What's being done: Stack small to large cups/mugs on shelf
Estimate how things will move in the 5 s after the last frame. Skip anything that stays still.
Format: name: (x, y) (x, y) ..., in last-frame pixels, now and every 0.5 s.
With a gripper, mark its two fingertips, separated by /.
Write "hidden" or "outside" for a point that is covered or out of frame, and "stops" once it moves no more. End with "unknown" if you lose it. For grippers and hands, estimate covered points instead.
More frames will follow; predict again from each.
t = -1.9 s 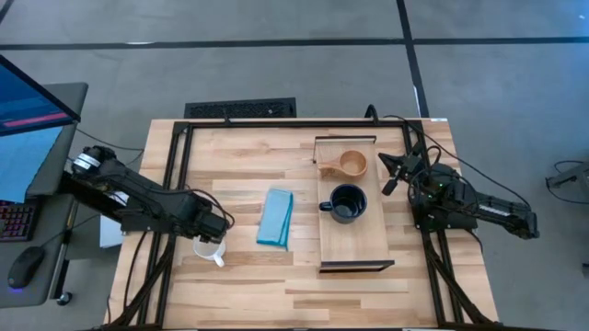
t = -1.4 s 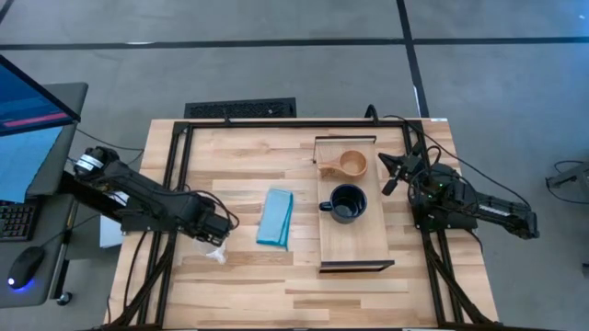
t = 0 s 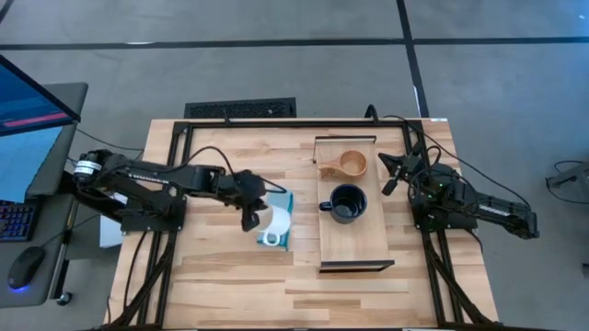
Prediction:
white mug: (273, 223) (284, 223) (298, 234) (293, 240) (284, 247) (280, 258) stops
robot's left gripper: (268, 207)/(268, 207) (278, 198)/(278, 198) (299, 213)/(299, 213) (303, 221)/(303, 221) (288, 229)/(288, 229) (286, 246)/(286, 246) (288, 245)/(288, 246) (288, 251)/(286, 254) (286, 241)/(283, 246) (277, 231)/(276, 236) (271, 229)/(272, 235)

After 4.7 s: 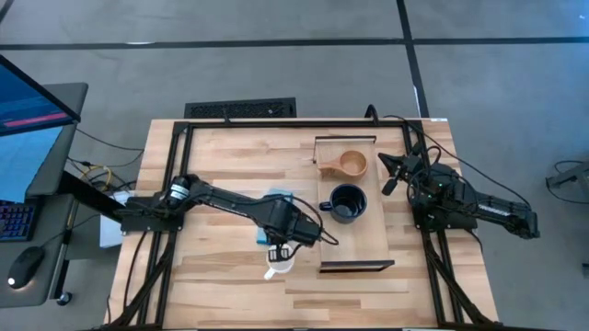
white mug: (281, 258) (281, 258) (281, 258) (281, 258) (281, 258) (282, 256) (284, 254) (285, 254) (286, 256) (290, 255) (303, 245)
robot's left gripper: (275, 229)/(275, 234) (267, 229)/(268, 235) (260, 236)/(264, 240) (266, 244)/(271, 247) (259, 259)/(265, 260) (270, 264)/(275, 264) (270, 260)/(276, 260) (269, 259)/(274, 259) (273, 260)/(274, 261) (277, 251)/(277, 251) (285, 223)/(285, 223)
robot's right gripper: (378, 155)/(379, 154) (378, 156)/(378, 155) (378, 156)/(378, 155) (378, 156)/(378, 155) (378, 156)/(378, 155) (376, 160)/(376, 159) (375, 162)/(375, 161) (375, 162)/(375, 161) (375, 162)/(375, 161) (374, 163)/(374, 162) (373, 166)/(373, 165)

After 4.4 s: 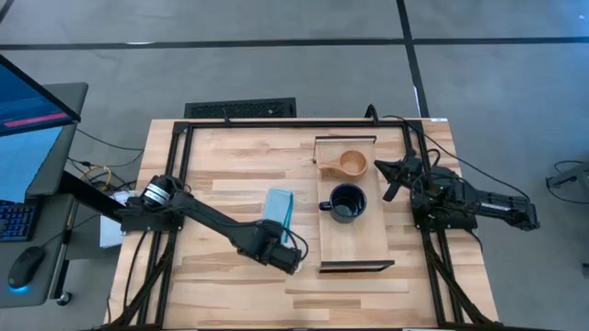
white mug: (287, 257) (300, 247) (313, 237) (324, 233) (330, 240) (333, 242) (329, 236) (332, 236) stops
robot's left gripper: (276, 254)/(276, 254) (280, 229)/(280, 229) (298, 210)/(298, 210) (308, 225)/(308, 225) (317, 229)/(317, 229) (320, 231)/(320, 231) (315, 225)/(315, 225) (317, 226)/(317, 226) stops

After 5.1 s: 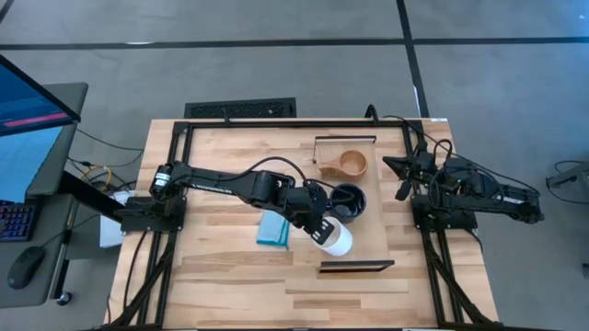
robot's left gripper: (321, 226)/(321, 226) (321, 226)/(321, 227) (320, 226)/(320, 226) (319, 224)/(322, 227) (321, 223)/(326, 228) (324, 222)/(329, 228) (323, 221)/(328, 227) (317, 204)/(322, 211) (309, 203)/(310, 213) (285, 179)/(288, 189) (264, 184)/(267, 194)

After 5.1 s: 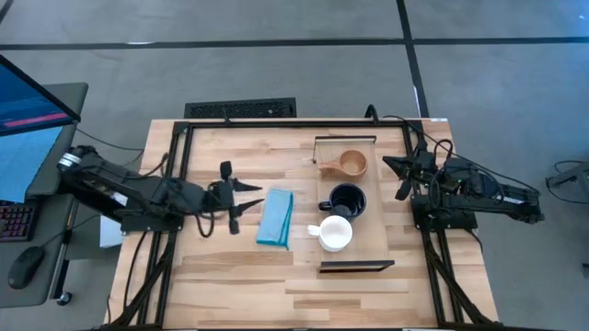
robot's left gripper: (263, 188)/(265, 198) (270, 204)/(270, 213) (298, 210)/(297, 219) (309, 220)/(307, 229) (309, 218)/(308, 227) (308, 223)/(307, 229) (308, 220)/(307, 225) (307, 224)/(307, 229) (307, 226)/(307, 231) (307, 223)/(307, 231) (319, 225)/(319, 232)

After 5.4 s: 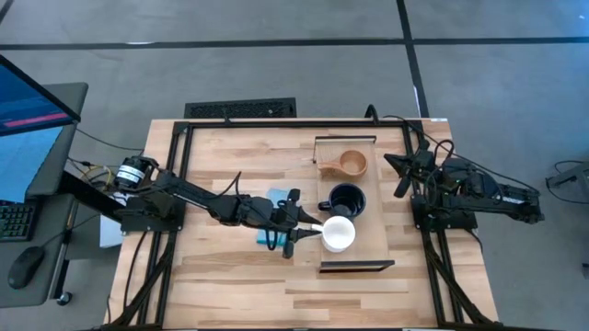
white mug: (337, 234) (337, 234) (337, 234) (337, 234) (347, 236) stops
robot's left gripper: (322, 224)/(322, 232) (322, 228)/(321, 235) (322, 227)/(321, 235) (322, 227)/(321, 234) (331, 231)/(331, 239) (332, 232)/(331, 239) (326, 232)/(325, 239) (312, 223)/(312, 231) (279, 198)/(281, 205) (255, 188)/(255, 195) (253, 165)/(254, 172)
robot's right gripper: (385, 156)/(385, 155) (385, 156)/(385, 156) (385, 156)/(385, 156) (384, 156)/(385, 156) (384, 157)/(385, 156) (384, 157)/(385, 156) (384, 157)/(385, 156) (384, 156)/(385, 156) (384, 156)/(385, 155) (387, 149)/(388, 148) (391, 138)/(392, 137)

